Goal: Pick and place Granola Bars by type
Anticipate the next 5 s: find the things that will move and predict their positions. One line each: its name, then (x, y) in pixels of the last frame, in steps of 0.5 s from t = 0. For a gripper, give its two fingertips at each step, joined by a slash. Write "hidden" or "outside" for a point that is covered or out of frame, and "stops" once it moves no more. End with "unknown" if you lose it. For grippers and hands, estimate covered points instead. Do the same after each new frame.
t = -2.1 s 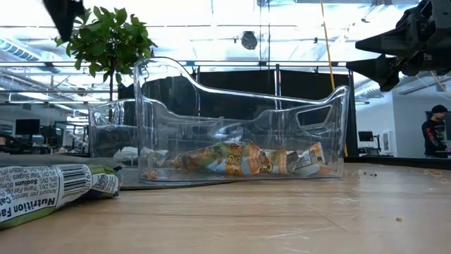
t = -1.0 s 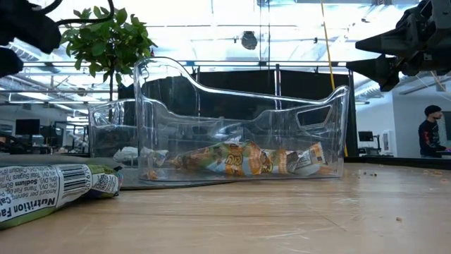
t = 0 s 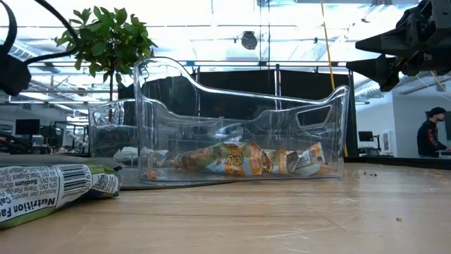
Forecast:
blue and orange granola bar: hidden hidden hidden hidden hidden hidden (40, 51) (94, 18) (146, 11) (167, 51) (188, 91)
robot's left gripper: outside outside outside outside outside outside (72, 51)/(72, 51) (123, 19)/(123, 18) (163, 6)/(162, 6) (182, 30)/(181, 30) (204, 78)/(203, 78)

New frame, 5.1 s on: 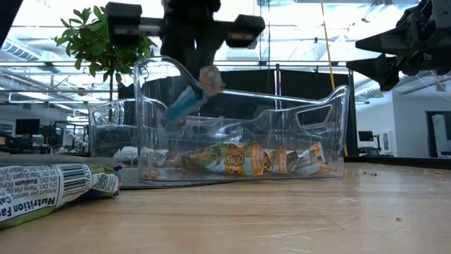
blue and orange granola bar: (192, 99) (195, 117) (197, 135) (199, 137) (188, 147) (176, 161) stops
robot's left gripper: (203, 89)/(202, 89) (211, 116)/(209, 116) (225, 117)/(196, 121) (237, 115)/(189, 126) (227, 88)/(187, 93) outside outside outside outside outside outside/(23, 9)

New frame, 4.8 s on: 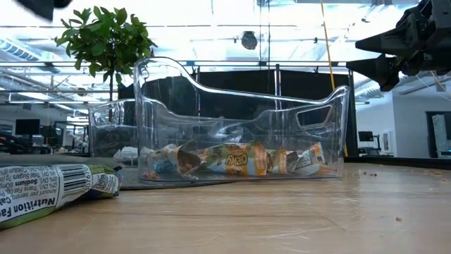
green, white and blue granola bar: (52, 191) (52, 191) (52, 191) (54, 188) (67, 160) (97, 95) (126, 29) (151, 24) (160, 41) (161, 53) (163, 68)
robot's left gripper: outside outside/(59, 96) outside/(50, 154) (22, 189)/(48, 175) (46, 148)/(49, 146) outside outside (167, 33)/(167, 32) (168, 49)/(168, 49) (166, 49)/(165, 49) (168, 72)/(167, 72)

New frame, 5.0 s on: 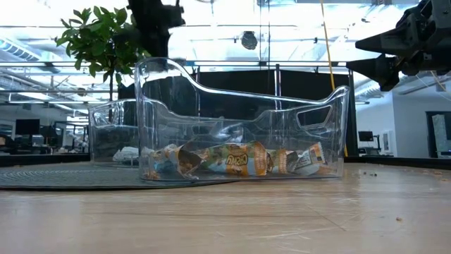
green, white and blue granola bar: (163, 68) (168, 97) (166, 131) (165, 140) (164, 146) hidden hidden hidden hidden hidden hidden
robot's left gripper: (168, 72)/(167, 72) (169, 103)/(169, 103) (155, 131)/(154, 131) (157, 142)/(157, 142) (160, 143)/(150, 144) (164, 132)/(148, 134) (181, 84)/(173, 88) (159, 59)/(152, 62) (94, 60)/(76, 59) (27, 52)/outside outside

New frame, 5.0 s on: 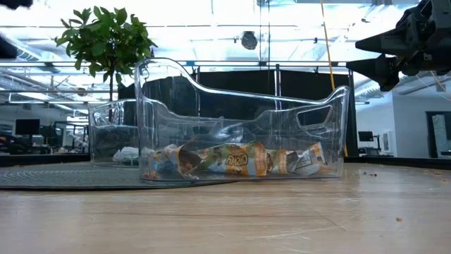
white-backed granola bar: hidden hidden hidden hidden hidden (82, 7) (103, 4) (132, 16) (149, 56) (166, 95) (170, 126)
robot's left gripper: outside outside outside outside outside (74, 30)/(73, 29) outside (167, 10)/(167, 10) (181, 57)/(181, 57) (185, 104)/(185, 104) (182, 133)/(182, 134)

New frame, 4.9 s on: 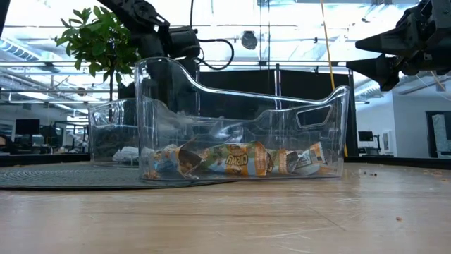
white-backed granola bar: (170, 121) (170, 144) hidden hidden hidden hidden hidden hidden hidden hidden hidden
robot's left gripper: (180, 129)/(180, 129) (181, 155)/(180, 155) (184, 150)/(177, 151) (185, 126)/(174, 129) (174, 87)/(160, 90) (156, 54)/(141, 49) (124, 46)/(100, 27) (98, 29)/outside (89, 37)/(43, 3) (68, 26)/outside (65, 31)/outside

